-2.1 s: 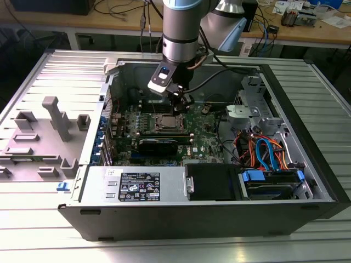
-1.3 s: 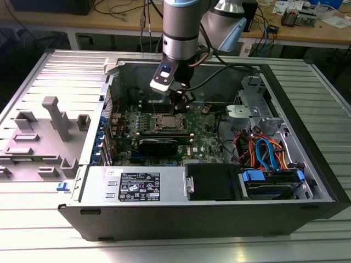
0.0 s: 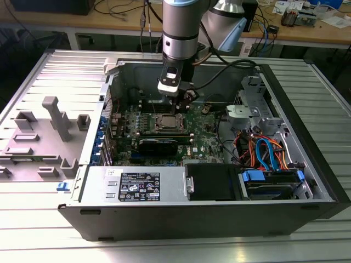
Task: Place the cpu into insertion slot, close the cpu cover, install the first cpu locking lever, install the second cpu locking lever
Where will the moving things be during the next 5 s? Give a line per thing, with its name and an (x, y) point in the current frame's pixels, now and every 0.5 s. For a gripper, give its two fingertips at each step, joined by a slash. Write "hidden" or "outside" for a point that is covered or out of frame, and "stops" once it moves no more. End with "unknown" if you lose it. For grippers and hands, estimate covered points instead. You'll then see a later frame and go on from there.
gripper: (176, 113)/(176, 113) (176, 113)/(176, 113) (177, 113)/(176, 112) (177, 111)/(177, 111) (177, 111)/(177, 111) (177, 111)/(177, 111) (177, 111)/(177, 111) (174, 111)/(174, 111) (167, 111)/(167, 111) stops

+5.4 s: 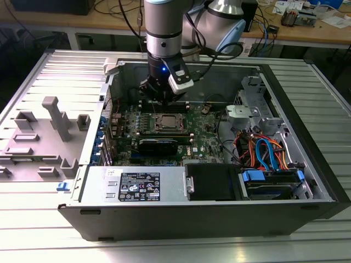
gripper: (166, 111)/(165, 111) (162, 112)/(162, 112) (162, 112)/(162, 112) (162, 111)/(161, 111) (158, 111)/(158, 111) (154, 110)/(154, 110) (152, 108)/(152, 108) (150, 108)/(150, 108) (148, 108)/(148, 108) (148, 104)/(147, 104) (147, 101)/(147, 101)

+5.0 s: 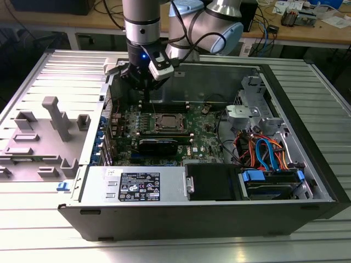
thin metal CPU locking lever: (154, 107) (155, 107) (159, 107) (166, 108) stops
gripper: (147, 101)/(147, 101) (150, 100)/(149, 100) (152, 100)/(152, 101) (157, 101)/(157, 101) (161, 102)/(160, 102) (163, 105)/(163, 105) stops

